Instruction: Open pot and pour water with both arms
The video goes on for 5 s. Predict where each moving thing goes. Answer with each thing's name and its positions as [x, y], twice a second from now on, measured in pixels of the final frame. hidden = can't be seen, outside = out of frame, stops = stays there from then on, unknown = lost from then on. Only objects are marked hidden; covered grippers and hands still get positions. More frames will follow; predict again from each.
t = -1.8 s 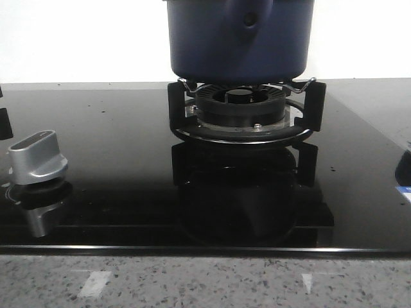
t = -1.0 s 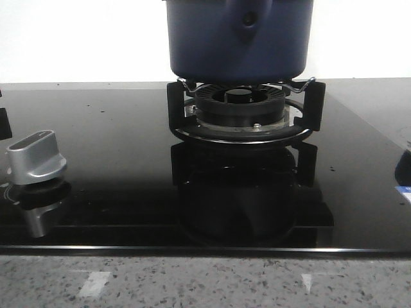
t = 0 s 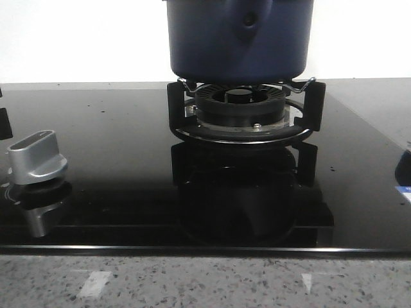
dark blue pot: [240, 40] [240, 40] [240, 40] [240, 40] [240, 40] [240, 40] [240, 40] [241, 40] [246, 40] [252, 40] [256, 40]

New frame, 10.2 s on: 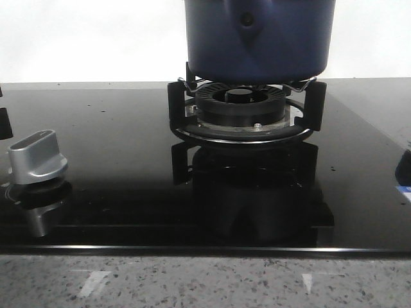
blue bowl: hidden [405, 88] [400, 49] [396, 11] hidden hidden hidden hidden hidden hidden hidden

